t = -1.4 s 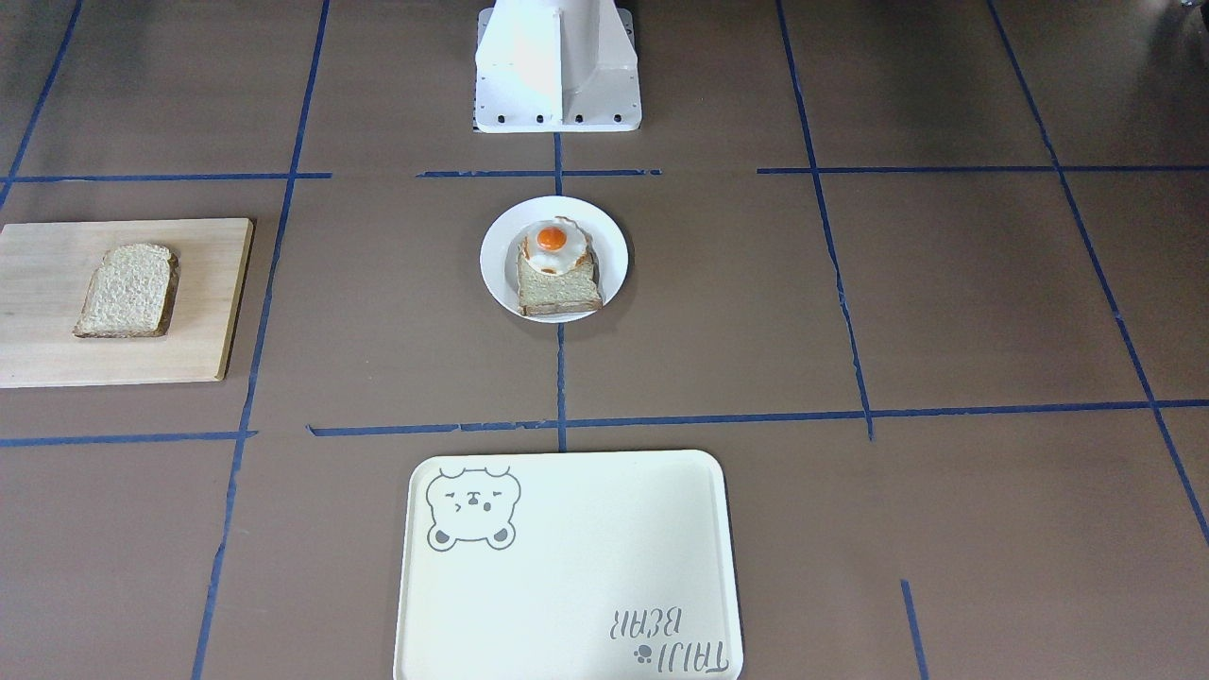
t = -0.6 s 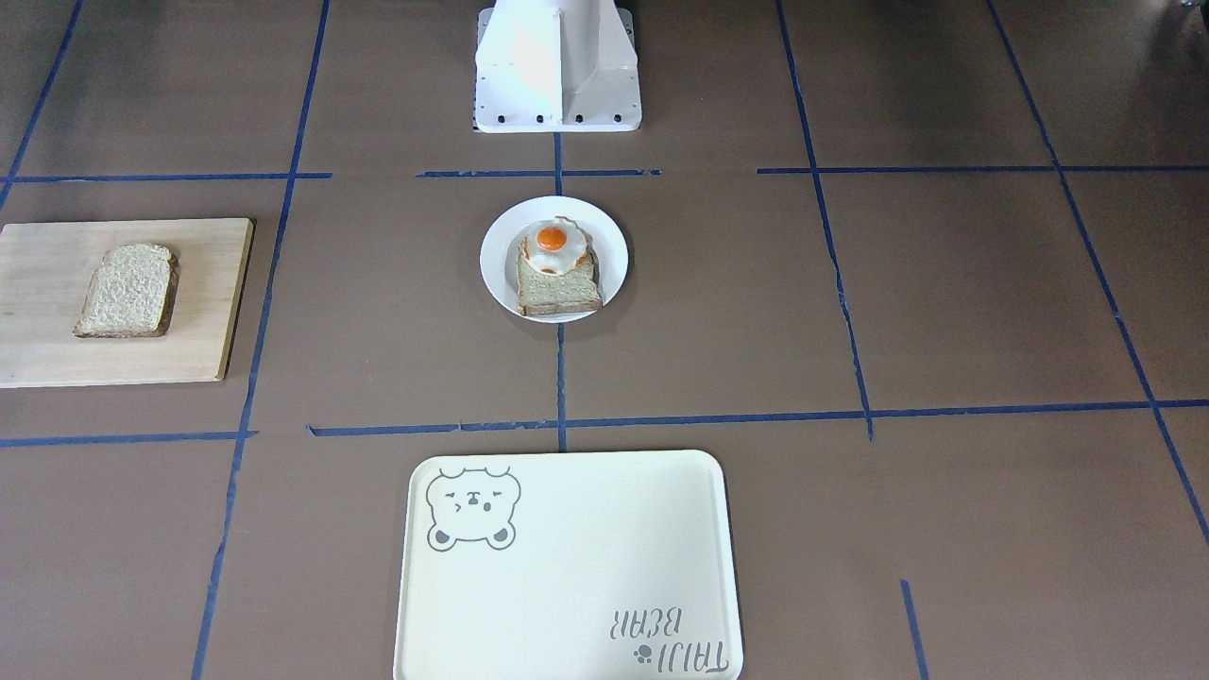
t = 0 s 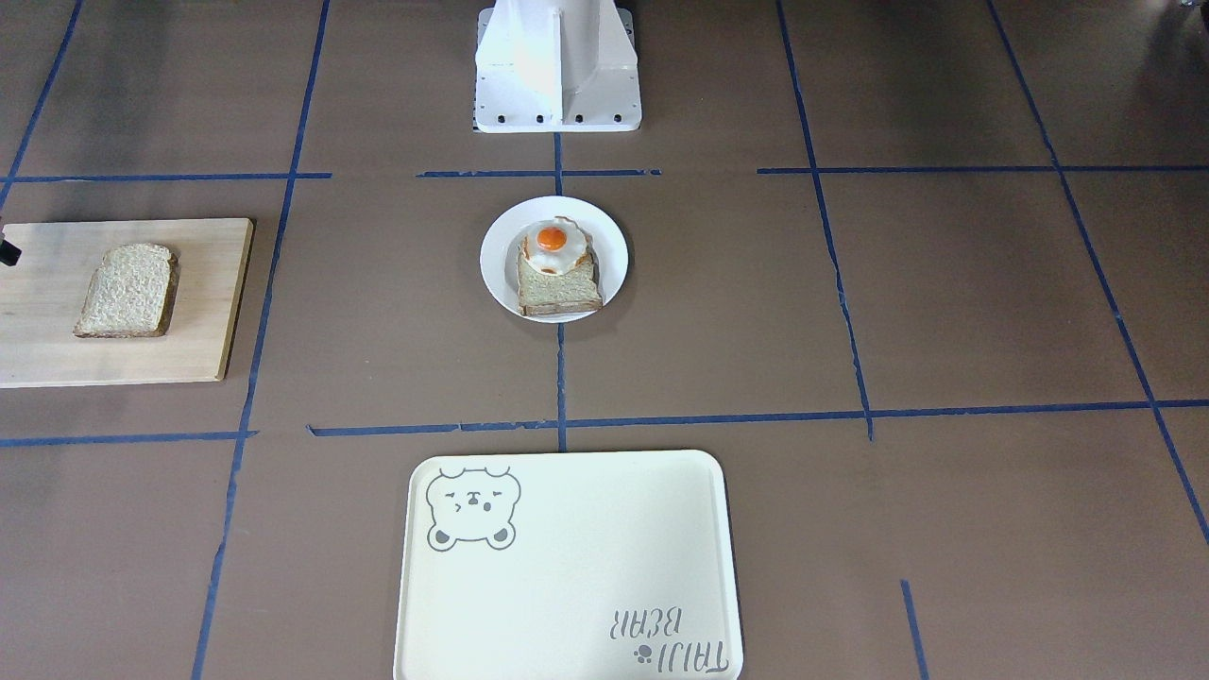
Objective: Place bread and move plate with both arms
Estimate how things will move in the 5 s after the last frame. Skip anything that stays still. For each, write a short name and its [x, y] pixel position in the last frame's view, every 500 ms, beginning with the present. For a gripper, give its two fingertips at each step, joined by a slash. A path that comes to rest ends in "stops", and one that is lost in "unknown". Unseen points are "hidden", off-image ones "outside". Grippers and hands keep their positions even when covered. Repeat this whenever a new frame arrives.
plain bread slice: [128, 291] [128, 291] [128, 291] [128, 291] [128, 291] [130, 290] [138, 288] [146, 286] [167, 285] [207, 283] [338, 281]
robot's right gripper: [13, 261]/outside [101, 277]/[45, 288] [119, 277]/[67, 285] [122, 272]/[76, 280] [121, 267]/[81, 275] [126, 268]/[90, 276] [123, 271]/[101, 275] [114, 273]/[113, 273] [132, 258]/[131, 259] [171, 255]/[170, 255] [272, 269]/[271, 269]

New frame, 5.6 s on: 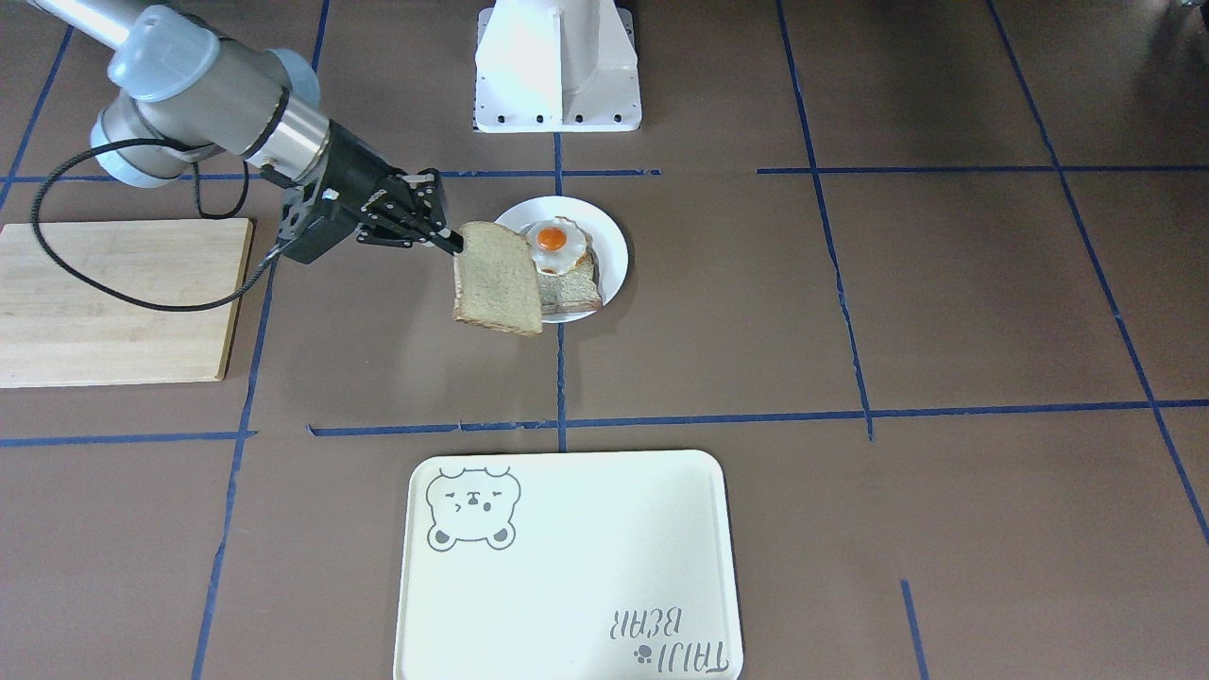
plain bread slice: [497, 278] [539, 260] [567, 248] [562, 249] stops
robot's left gripper: outside outside outside outside outside outside outside outside outside outside/[1196, 265] [1094, 287]/[1039, 264]
robot's right gripper: [463, 246]/[462, 247] [529, 225]/[528, 226] [531, 218]/[530, 219] [518, 226]/[517, 226] [516, 230]/[515, 230] [520, 229]/[517, 231] [513, 244]/[476, 257] [395, 307]/[327, 319] [150, 320]/[70, 343] outside outside

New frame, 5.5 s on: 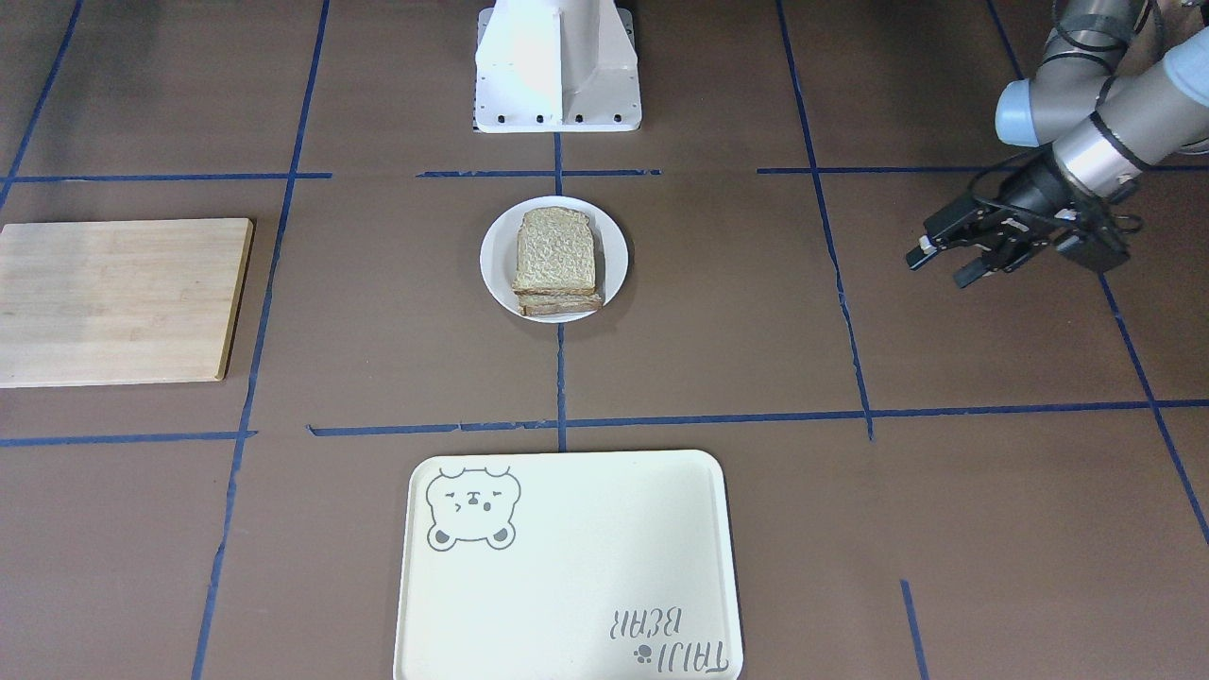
plain bread slice: [555, 251] [555, 251] [555, 251] [555, 251] [554, 251] [552, 251] [543, 251] [555, 292] [570, 341] [596, 515] [595, 587]
round white plate: [553, 259] [553, 259] [553, 259] [553, 259] [553, 259] [552, 258] [545, 257] [554, 297] [567, 345] [591, 507] [593, 575]
bread slice with brown crust: [557, 274] [557, 274] [557, 274] [557, 274] [557, 274] [556, 274] [549, 276] [562, 316] [580, 366] [608, 532] [610, 601]
robot's left gripper: [936, 282]/[893, 266] [777, 277]/[738, 261] [653, 242]/[616, 226] [618, 244]/[597, 236] [613, 249]/[599, 245] [606, 246]/[602, 244] [598, 236]/[597, 235] [606, 246]/[605, 245] [623, 317]/[622, 316] [639, 461]/[639, 462] [626, 524]/[625, 525]

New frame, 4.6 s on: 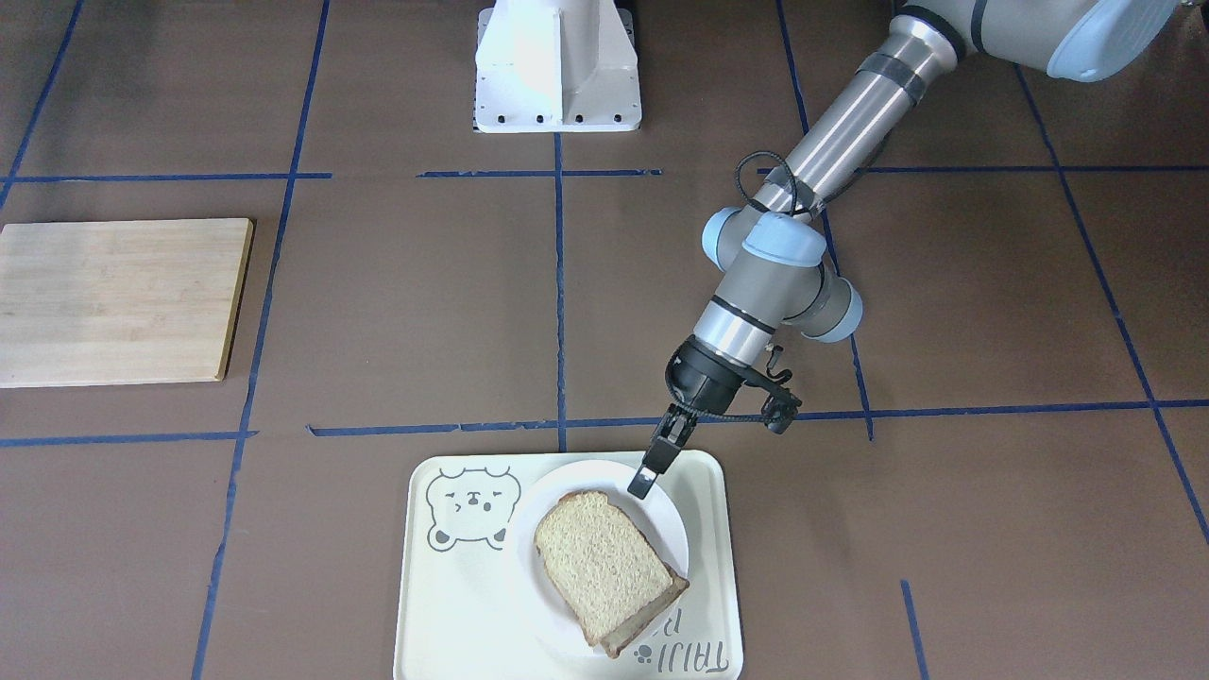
plain bread slice: [603, 565] [593, 595] stops
round white plate: [597, 553] [592, 582] stops
bread slice with brown crust: [616, 580] [607, 609] stops
robot's left gripper: [637, 492]/[637, 493] [624, 525]/[623, 526] [631, 503]/[623, 520] [704, 422]/[682, 432] [908, 415]/[864, 408] [1135, 419]/[1067, 399] outside outside outside outside outside

